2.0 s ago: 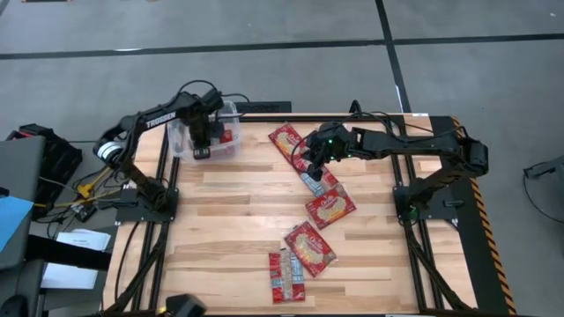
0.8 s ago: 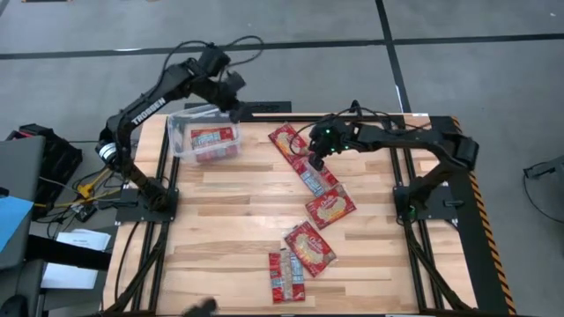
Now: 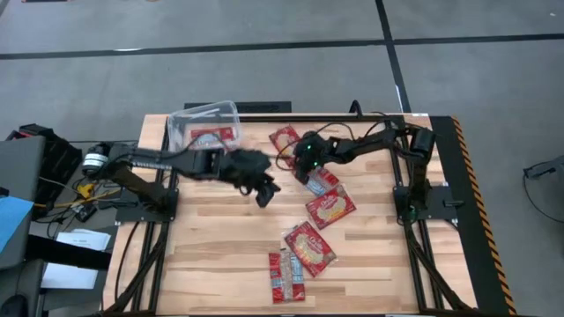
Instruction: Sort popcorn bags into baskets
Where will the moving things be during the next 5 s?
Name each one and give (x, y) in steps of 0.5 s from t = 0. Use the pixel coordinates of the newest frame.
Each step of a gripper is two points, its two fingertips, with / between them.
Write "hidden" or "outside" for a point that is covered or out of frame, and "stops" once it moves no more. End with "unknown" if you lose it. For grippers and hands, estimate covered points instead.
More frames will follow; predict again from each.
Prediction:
red popcorn bag, front side up: (289, 147) (267, 201) (259, 218) (259, 218) (261, 221) (271, 229) (271, 230) (270, 229) (268, 229) (270, 225) (276, 221)
red popcorn bag with blue label: (316, 176) (320, 191) stops
red popcorn bag, front side up: (330, 207) (342, 216) (345, 218) stops
robot's left gripper: (275, 178)/(281, 187) (267, 185)/(274, 191) (248, 201)/(257, 210) (235, 208)/(248, 215) (243, 213)/(254, 217) (254, 223)/(265, 226) (257, 225)/(266, 229) (258, 226)/(267, 231) (259, 228)/(267, 233) (258, 230)/(266, 235) (261, 223)/(265, 224)
robot's right gripper: (293, 169)/(293, 168) (283, 186)/(283, 185) (285, 187)/(285, 186) (277, 196)/(277, 195) (277, 197)/(277, 197) (276, 207)/(276, 206) (280, 224)/(280, 223) (279, 226)/(279, 226) (269, 226)/(269, 226) (268, 215)/(268, 214) (272, 207)/(272, 206)

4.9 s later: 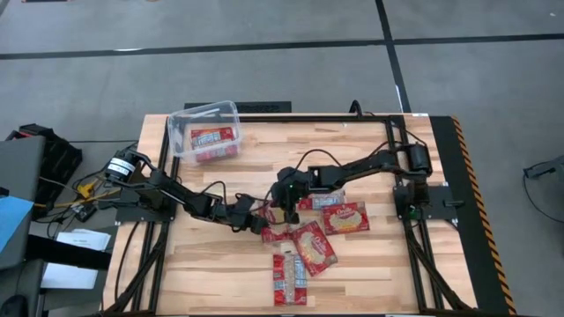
red popcorn bag, front side up: (276, 221) (277, 218) (279, 204) (249, 150) (221, 121) (210, 124) (207, 135) stops
robot's left gripper: (261, 223)/(265, 225) (268, 221)/(268, 221) (272, 207)/(272, 207) (247, 161)/(247, 161) (211, 119)/(211, 119) (205, 119)/(205, 119) (198, 138)/(198, 138) (206, 138)/(206, 138) (206, 134)/(206, 137) (211, 104)/(212, 113) (249, 91)/(252, 98)
robot's right gripper: (271, 207)/(271, 207) (282, 201)/(282, 201) (307, 166)/(307, 165) (320, 156)/(320, 154) (320, 154)/(320, 154) (318, 148)/(318, 147) (319, 142)/(320, 140) (322, 136)/(323, 134) (324, 131)/(325, 130) (324, 131)/(324, 130) (314, 149)/(314, 148)

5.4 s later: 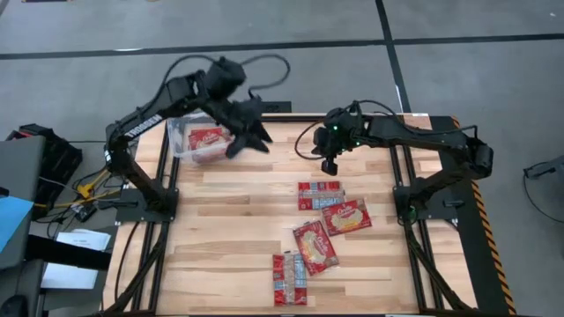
red popcorn bag with blue label: (321, 195) (321, 195) (321, 195) (321, 195) (309, 201) (289, 213) (284, 218) (283, 219) (282, 221) (283, 230) (280, 213)
robot's left gripper: (272, 140)/(269, 148) (279, 174)/(277, 184) (290, 199)/(289, 210) (293, 217)/(294, 226) (287, 231)/(288, 239) (286, 227)/(288, 234) (265, 206)/(271, 212) (270, 211)/(279, 222) (276, 217)/(283, 225) (277, 227)/(278, 228) (278, 210)/(279, 210)
robot's right gripper: (312, 154)/(312, 153) (315, 162)/(315, 161) (325, 173)/(325, 172) (330, 187)/(330, 186) (318, 195)/(318, 194) (284, 210)/(284, 209) (296, 210)/(296, 209) (294, 220)/(294, 220) (288, 224)/(288, 223) (289, 221)/(289, 221) (304, 191)/(304, 190)

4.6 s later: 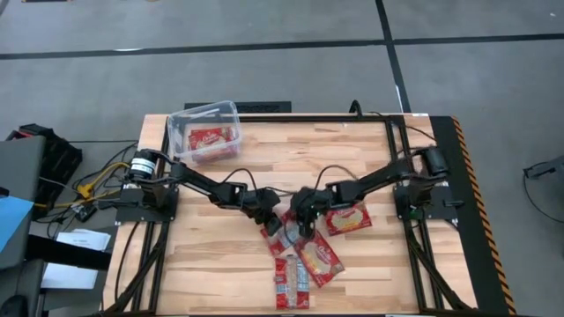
red popcorn bag with blue label: (284, 232) (279, 209) (245, 163) (210, 118) (203, 125) (208, 133) stops
red popcorn bag, front side up: (346, 217) (346, 217) (346, 217) (346, 217) (346, 217) (346, 217) (346, 217) (346, 217) (346, 217) (330, 219) (309, 221)
robot's left gripper: (278, 227)/(278, 227) (277, 203)/(277, 203) (237, 140)/(237, 140) (204, 106)/(204, 106) (200, 120)/(200, 121) (210, 128)/(210, 129) (212, 128)/(212, 130) (211, 122)/(216, 129) (266, 144)/(267, 150) (295, 184)/(294, 191) (279, 192)/(283, 198)
robot's right gripper: (290, 218)/(290, 217) (309, 183)/(309, 182) (316, 169)/(316, 168) (312, 181)/(312, 179) (311, 182)/(312, 181) (312, 182)/(312, 181) (314, 183)/(314, 181) (319, 185)/(319, 184) (343, 212)/(343, 212) (342, 213)/(342, 212) (311, 212)/(311, 211)

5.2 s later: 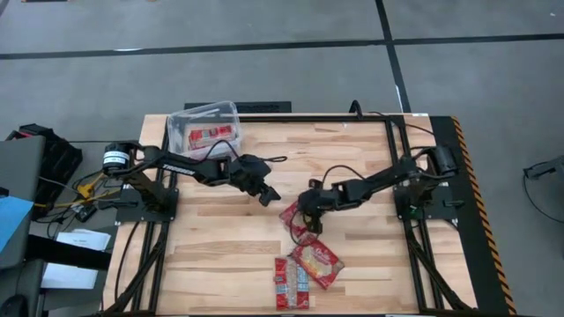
red popcorn bag, front side up: (300, 222) (296, 218) (291, 215) (286, 211) (295, 210) (295, 207) (293, 207) (290, 206) (287, 206) (291, 210) (295, 214)
robot's left gripper: (275, 190)/(282, 197) (272, 190)/(281, 196) (280, 204)/(288, 209) (279, 208)/(287, 213) (281, 210)/(284, 211) (286, 204)/(286, 204) (284, 193)/(284, 193) (269, 199)/(273, 201) (275, 205)/(286, 209) (281, 208)/(285, 209) (292, 209)/(292, 209)
robot's right gripper: (300, 212)/(300, 211) (309, 213)/(309, 212) (306, 214)/(306, 213) (295, 208)/(295, 207) (292, 198)/(292, 198) (309, 183)/(309, 182) (310, 184)/(310, 183) (308, 196)/(308, 196) (299, 214)/(299, 213) (298, 211)/(298, 210) (318, 188)/(318, 187)

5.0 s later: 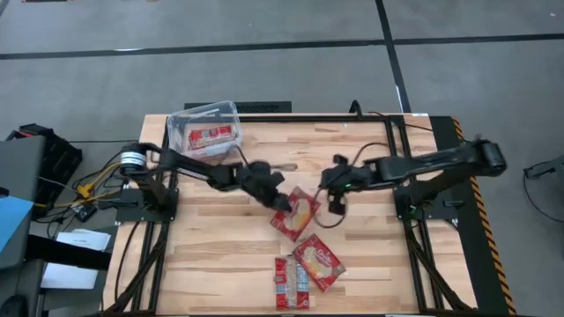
red popcorn bag, front side up: (295, 214) (257, 158) (212, 117) (203, 123) (207, 130) (211, 136) stops
red popcorn bag, front side up: (319, 262) (319, 262) (319, 262) (319, 262) (319, 262) (319, 262) (319, 262) (319, 262) (315, 259) (308, 254) (301, 248)
robot's left gripper: (292, 209)/(292, 209) (254, 146)/(254, 146) (200, 105)/(200, 105) (202, 126)/(202, 126) (209, 130)/(209, 130) (214, 136)/(214, 138) (200, 112)/(203, 119) (253, 141)/(253, 145) (275, 211)/(274, 218) (273, 215)/(275, 222) (264, 211)/(273, 219)
robot's right gripper: (318, 188)/(318, 187) (338, 168)/(338, 166) (338, 172)/(338, 171) (335, 175)/(336, 174) (333, 175)/(334, 173) (333, 175)/(334, 173) (334, 172)/(334, 170) (339, 206)/(339, 205) (334, 250)/(334, 250) (328, 262)/(328, 262) (315, 239)/(315, 239)

